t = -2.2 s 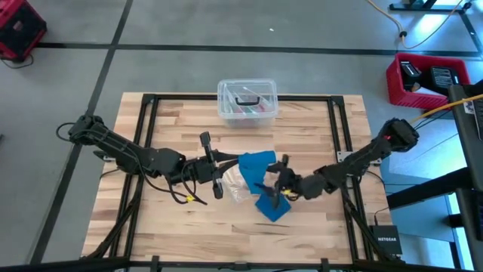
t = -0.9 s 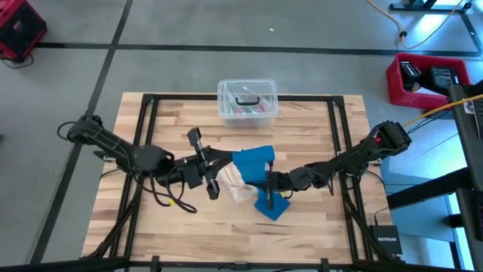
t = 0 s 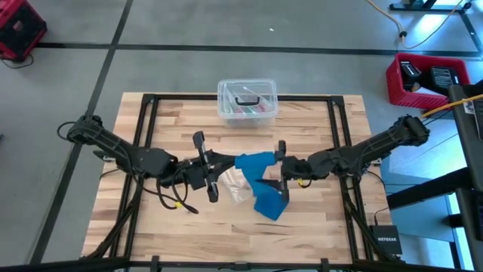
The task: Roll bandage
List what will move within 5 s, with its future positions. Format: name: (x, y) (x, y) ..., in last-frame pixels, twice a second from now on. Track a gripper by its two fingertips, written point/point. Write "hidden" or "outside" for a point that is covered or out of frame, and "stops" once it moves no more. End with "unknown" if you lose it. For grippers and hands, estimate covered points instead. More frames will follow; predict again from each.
blue bandage: (261, 183) (261, 184) (256, 180) (251, 182) (249, 179) (249, 172) (250, 168) (249, 167) (243, 168) (240, 166) (239, 161)
robot's left gripper: (239, 158)/(240, 159) (234, 164)/(234, 165) (212, 157)/(212, 158) (223, 164)/(223, 165) (227, 158)/(227, 159) (228, 146)/(228, 147) (229, 142)/(229, 143) (228, 143)/(228, 144) (223, 139)/(224, 140) (218, 151)/(218, 152) (216, 140)/(216, 141)
robot's right gripper: (254, 179)/(254, 164) (262, 166)/(262, 165) (267, 166)/(267, 166) (253, 167)/(253, 167) (253, 172)/(253, 163) (267, 187)/(265, 169) (256, 181)/(258, 167) (247, 180)/(250, 167) (244, 171)/(244, 170) (252, 185)/(252, 172) (263, 196)/(267, 180)

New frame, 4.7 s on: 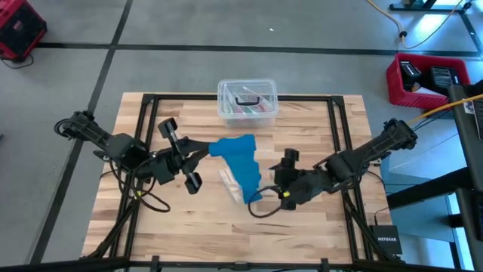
blue bandage: (239, 163) (239, 160) (239, 164) (234, 150) (225, 139) (233, 162) (238, 176) (242, 179) (242, 171) (243, 150) (253, 167)
robot's left gripper: (216, 144)/(216, 145) (216, 140)/(216, 141) (218, 144)/(218, 145) (198, 120)/(199, 122) (181, 104)/(182, 105) (204, 136)/(205, 138) (219, 160)/(219, 161) (222, 163)/(222, 164) (217, 150)/(217, 152) (216, 111)/(217, 112) (229, 118)/(229, 119)
robot's right gripper: (268, 187)/(270, 170) (262, 195)/(266, 182) (256, 188)/(259, 181) (267, 194)/(267, 193) (271, 200)/(271, 197) (273, 209)/(273, 196) (259, 183)/(258, 163) (240, 189)/(238, 169) (239, 183)/(239, 182) (245, 196)/(245, 196) (258, 213)/(257, 213)

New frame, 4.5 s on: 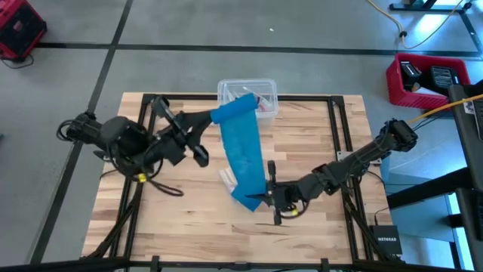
blue bandage: (243, 150) (253, 167) (263, 185) (273, 202) (267, 188) (260, 174) (255, 176) (254, 177) (252, 180) (248, 187) (250, 191)
robot's left gripper: (216, 111)/(217, 112) (229, 118)/(229, 119) (244, 139)/(244, 139) (247, 164)/(247, 164) (243, 196)/(243, 196) (239, 210)/(239, 210) (239, 205)/(239, 205) (237, 192)/(237, 192) stops
robot's right gripper: (245, 196)/(245, 196) (258, 213)/(257, 213) (264, 221)/(264, 221) (276, 226)/(276, 226) (268, 176)/(268, 176) (266, 120)/(266, 120) (254, 137)/(258, 128) (256, 165)/(260, 152) (268, 160)/(271, 144) (278, 181)/(280, 163) (264, 209)/(265, 190)

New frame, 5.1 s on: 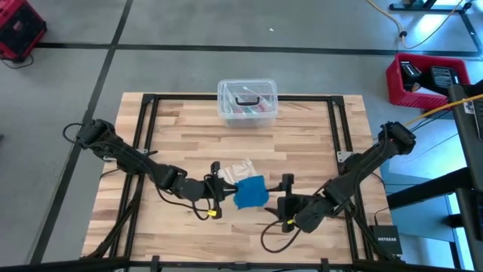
blue bandage: (251, 192) (253, 188) (255, 184) (257, 181) (255, 183) (254, 186) (252, 187) (243, 198) (237, 201) (239, 193) (241, 186)
robot's left gripper: (240, 190)/(240, 190) (240, 190)/(240, 191) (239, 193)/(239, 194) (229, 213)/(229, 213) (228, 211)/(228, 211) (226, 194)/(226, 195) (228, 190)/(228, 191) (224, 208)/(224, 209) (211, 186)/(211, 187) (211, 174)/(211, 175) (215, 176)/(215, 177)
robot's right gripper: (265, 208)/(265, 191) (266, 198)/(266, 193) (271, 189)/(271, 189) (289, 148)/(290, 146) (296, 184)/(299, 170) (259, 210)/(259, 191) (251, 196)/(254, 177) (252, 174)/(252, 173) (253, 172)/(253, 171) (250, 181)/(252, 168) (239, 188)/(239, 170)

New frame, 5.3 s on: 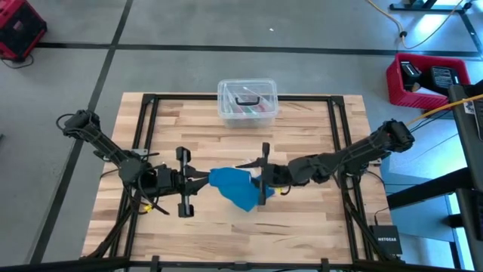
blue bandage: (240, 187) (238, 181) (239, 183) (237, 183) (238, 183) (237, 183) (241, 178) (242, 179) (243, 180) (242, 178) (241, 173)
robot's left gripper: (215, 176)/(215, 177) (206, 177)/(206, 178) (208, 169)/(208, 170) (207, 172)/(207, 172) (207, 172)/(207, 172) (207, 170)/(207, 170) (218, 157)/(218, 157) (222, 162)/(222, 162) (222, 162)/(222, 162) (222, 163)/(222, 163) (218, 157)/(218, 157)
robot's right gripper: (235, 173)/(235, 166) (243, 162)/(243, 162) (241, 171)/(241, 167) (240, 175)/(241, 159) (240, 176)/(241, 159) (245, 179)/(245, 162) (269, 170)/(270, 154) (262, 176)/(263, 161) (253, 182)/(253, 166) (243, 177)/(243, 162) (241, 174)/(241, 173)

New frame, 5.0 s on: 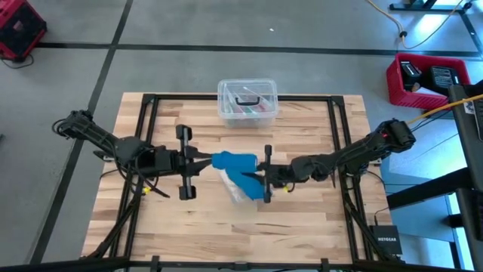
blue bandage: (241, 173) (241, 166) (240, 155) (248, 174) (250, 189) (239, 175) (235, 163) (236, 167) (238, 171) (240, 171) (242, 167)
robot's left gripper: (218, 157)/(218, 157) (215, 148)/(215, 148) (215, 129)/(215, 129) (218, 129)/(218, 129) (227, 155)/(227, 155) (231, 183)/(231, 183) (229, 201)/(229, 201) (229, 205)/(229, 205) (229, 193)/(229, 193) stops
robot's right gripper: (241, 174)/(241, 173) (246, 186)/(246, 186) (249, 201)/(249, 201) (257, 218)/(257, 218) (262, 201)/(262, 201) (238, 127)/(238, 127) (231, 112)/(231, 111) (237, 142)/(241, 133) (245, 155)/(249, 141) (257, 160)/(260, 147) (248, 143)/(252, 127)

